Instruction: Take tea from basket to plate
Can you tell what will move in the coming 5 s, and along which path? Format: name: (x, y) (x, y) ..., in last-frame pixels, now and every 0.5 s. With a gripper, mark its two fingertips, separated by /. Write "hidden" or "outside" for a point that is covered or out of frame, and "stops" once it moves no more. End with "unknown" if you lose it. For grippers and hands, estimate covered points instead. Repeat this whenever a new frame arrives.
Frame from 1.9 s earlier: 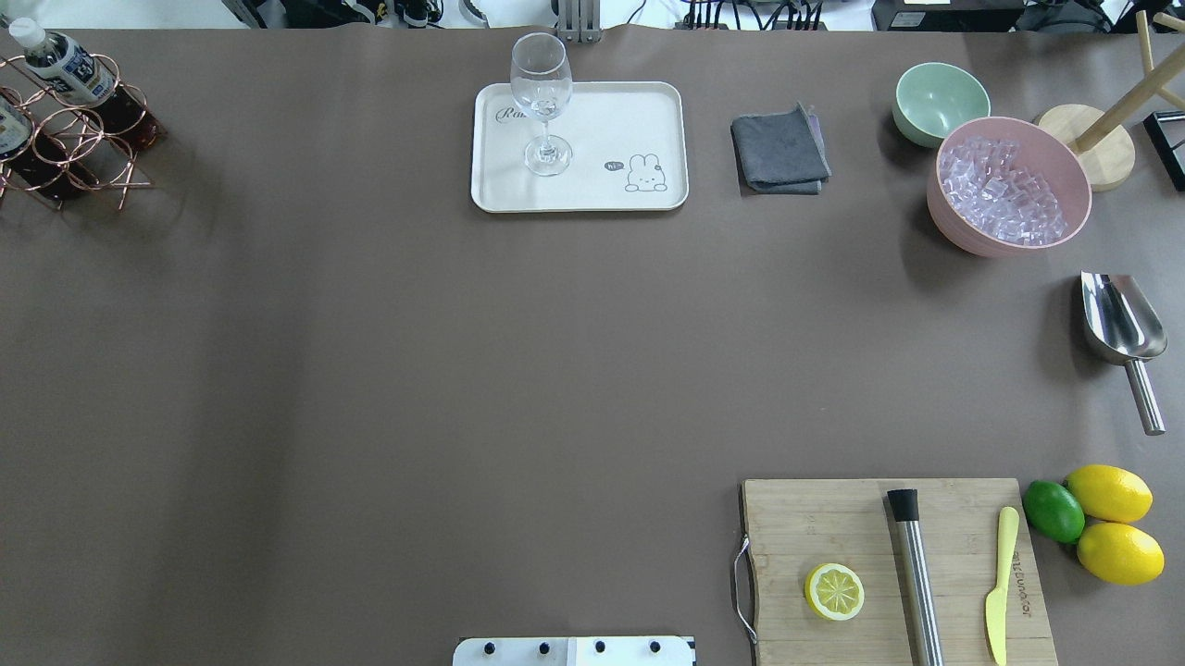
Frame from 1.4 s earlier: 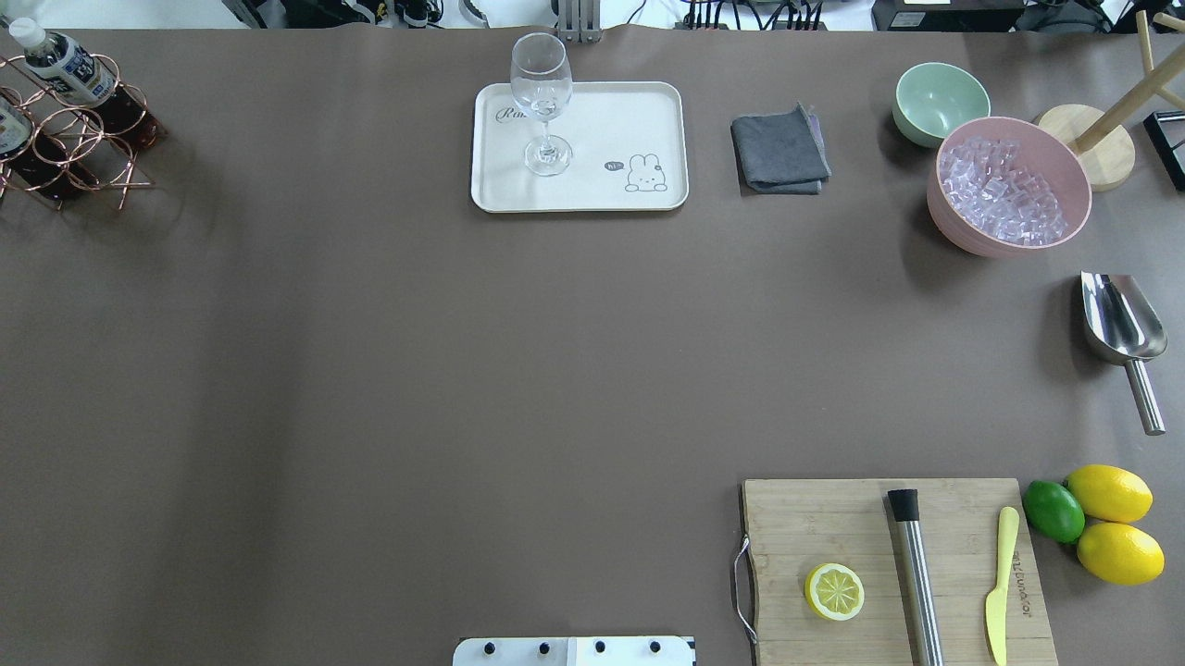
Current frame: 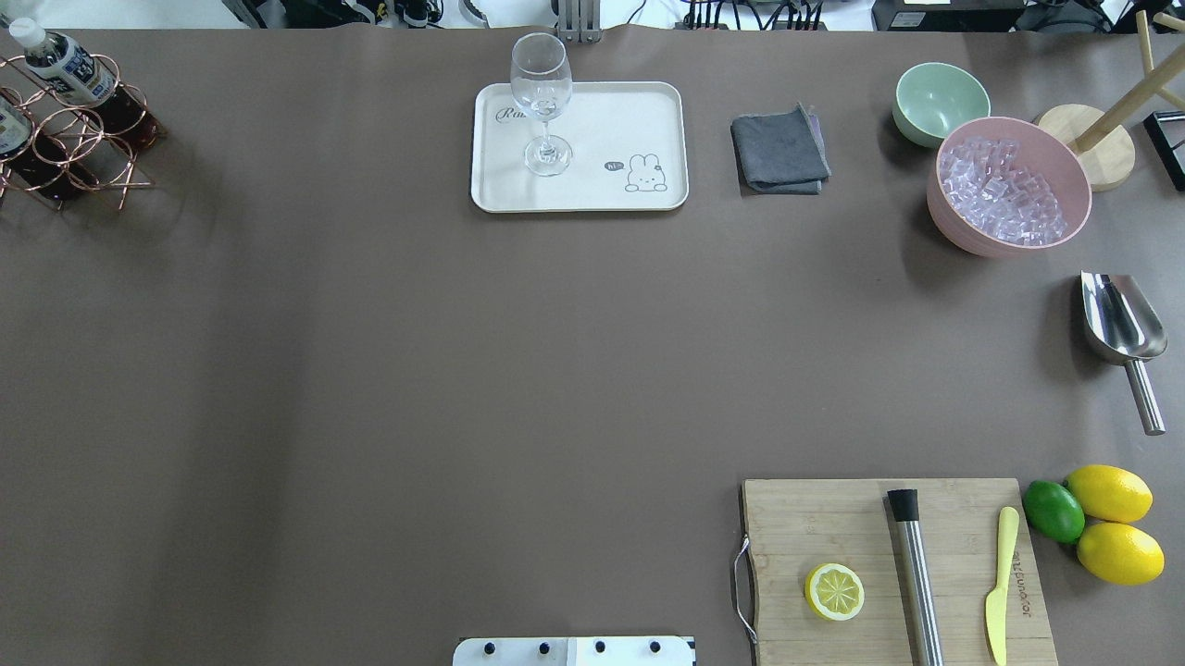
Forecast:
copper wire basket: (41, 126) (41, 126) (41, 126) (41, 126) (41, 126) (41, 126) (41, 126) (41, 126) (41, 126) (41, 124) (143, 174)
tea bottle with white cap: (89, 87) (89, 87) (89, 87) (89, 87) (89, 87) (89, 87) (89, 87) (89, 87) (89, 87) (90, 84) (204, 130)
tea bottle with white cap: (18, 142) (18, 142) (18, 142) (18, 142) (18, 142) (18, 142) (18, 142) (18, 142) (18, 142) (15, 139) (123, 188)
robot's right gripper: outside outside outside outside outside outside (1029, 204)/(1065, 159) (918, 198)/(943, 138) (815, 256)/(826, 182) (768, 261)/(774, 179) (757, 248)/(764, 170)

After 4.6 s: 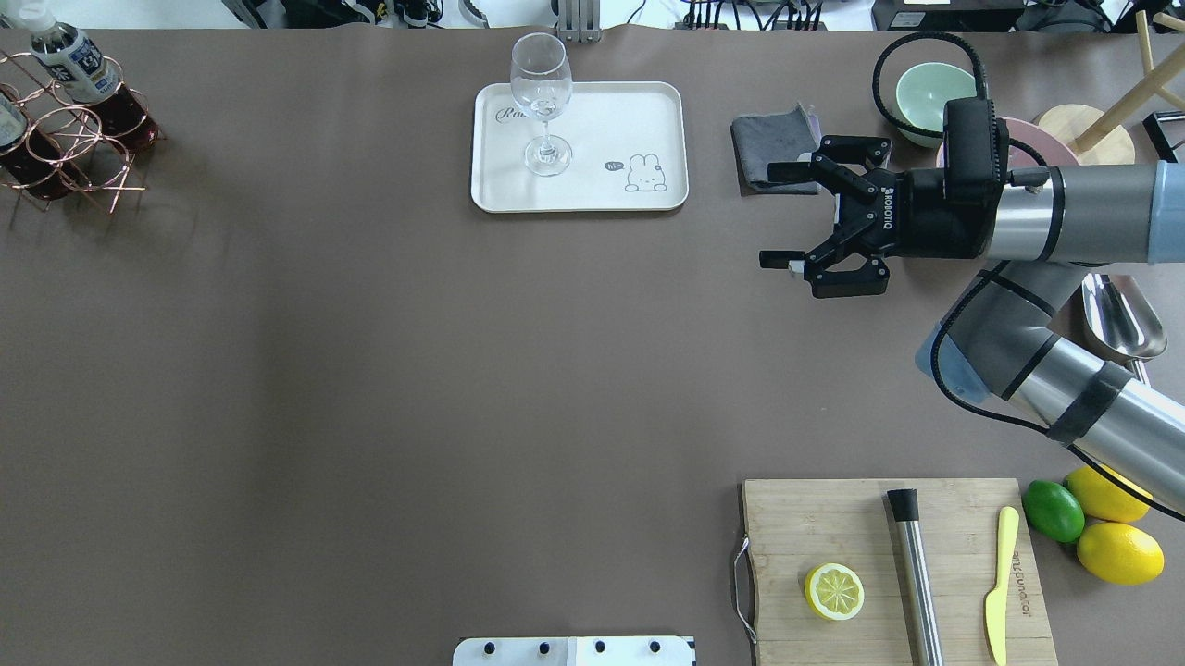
copper wire basket: (41, 122) (181, 193) (321, 265) (492, 296) (508, 351) (508, 366) (526, 366) (544, 366) stops
tea bottle with white cap: (91, 81) (247, 148) (403, 215) (555, 228) (572, 289) (571, 307) (589, 308) (606, 309) stops
tea bottle with white cap: (11, 135) (165, 208) (318, 281) (490, 318) (510, 373) (514, 389) (529, 391) (543, 393) stops
tea bottle with white cap: hidden hidden (263, 233) (399, 267) (417, 321) (416, 336) (434, 333) (453, 330) stops
robot's left gripper: outside (45, 18)/outside (285, 137)/(286, 113) (447, 200)/(445, 176) (494, 255)/(492, 231) (509, 279)/(506, 255) (524, 290)/(522, 266) (533, 296)/(531, 271) stops
robot's right gripper: (760, 256)/(767, 176) (754, 245)/(761, 167) (742, 236)/(750, 157) (737, 231)/(744, 151) (732, 227)/(739, 146) (731, 226)/(739, 145) (732, 224)/(740, 143) (737, 218)/(746, 138) (718, 253)/(723, 173) (683, 325)/(679, 247) (630, 307)/(630, 232)

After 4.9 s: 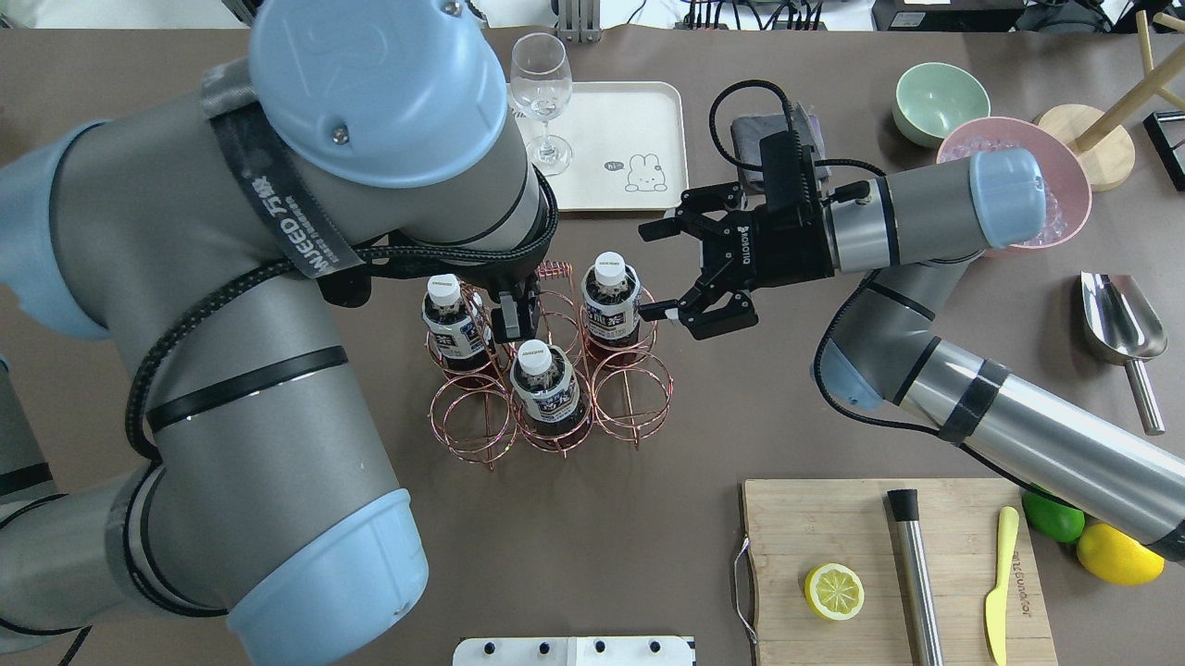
copper wire basket: (550, 366) (550, 366) (550, 366) (550, 366) (551, 365) (551, 365) (553, 361) (550, 352) (491, 301) (395, 271) (233, 197)
tea bottle with white cap: (613, 309) (612, 309) (611, 309) (611, 305) (613, 293) (614, 280) (626, 217) (651, 124) (700, 59) (694, 36) (672, 58)
tea bottle with white cap: (548, 392) (548, 392) (548, 392) (548, 392) (549, 392) (550, 392) (552, 389) (549, 380) (488, 328) (383, 297) (213, 216)
tea bottle with white cap: (457, 327) (457, 327) (457, 327) (457, 328) (456, 329) (456, 331) (454, 332) (452, 325) (393, 273) (304, 236) (171, 137)
robot's left gripper: (532, 297)/(530, 273) (529, 294)/(527, 269) (527, 293)/(524, 269) (525, 293)/(523, 269) (527, 296)/(524, 272) (528, 298)/(526, 273) (526, 296)/(524, 272) (517, 285)/(515, 261) (440, 221)/(437, 196) (304, 169)/(305, 144) (118, 81)/(128, 60)
robot's right gripper: (639, 312)/(638, 237) (603, 300)/(605, 228) (589, 300)/(592, 238) (584, 284)/(586, 256) (589, 283)/(590, 257) (588, 258)/(590, 231) (611, 161)/(616, 134) (641, 38)/(650, 13) outside outside (650, 1)/outside

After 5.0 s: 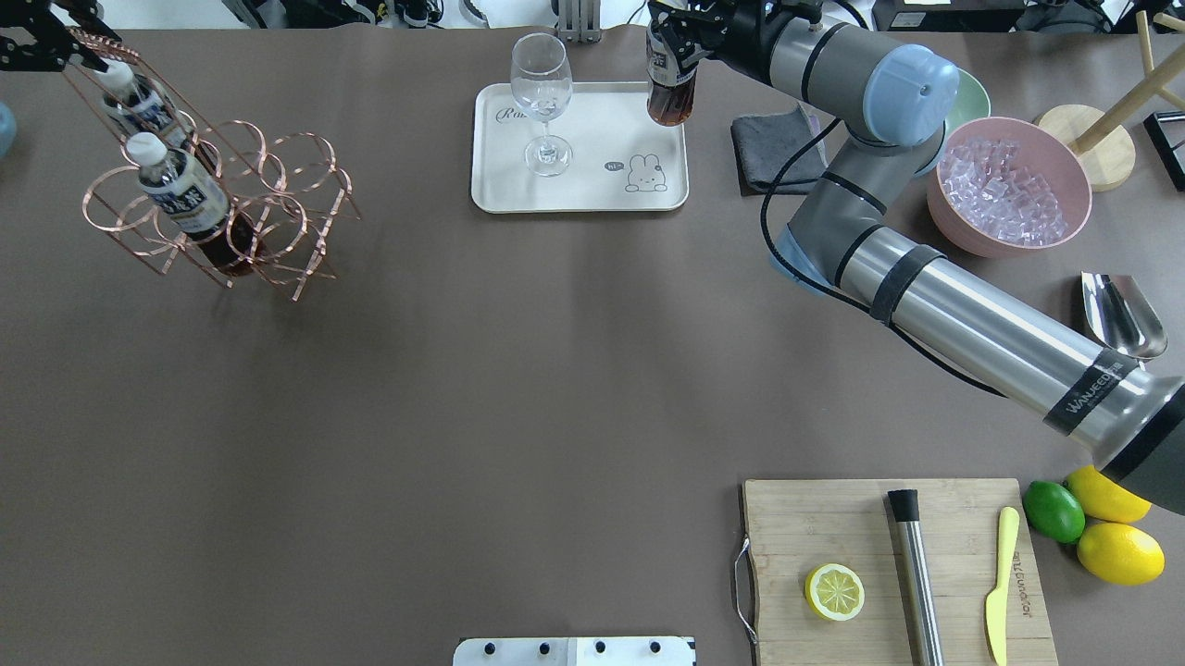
copper wire basket: (217, 189) (167, 145) (121, 106) (68, 104) (65, 125) stops
tea bottle with white cap: (670, 61) (650, 86) (641, 105) stops
tea bottle with white cap: (196, 207) (132, 150) (82, 114) (25, 121) (23, 141) stops
tea bottle with white cap: (157, 126) (132, 90) (78, 59) hidden hidden hidden hidden hidden hidden hidden hidden
robot's left gripper: (106, 75)/(117, 54) (18, 16)/outside outside outside outside outside outside outside outside outside outside
robot's right gripper: (648, 5)/outside (631, 31)/(650, 16) (622, 52)/(640, 38) (622, 54)/(642, 39) (614, 56)/(665, 15) (674, 28)/outside (797, 71)/(847, 31) (972, 139)/(1026, 121) (1151, 214)/outside outside outside

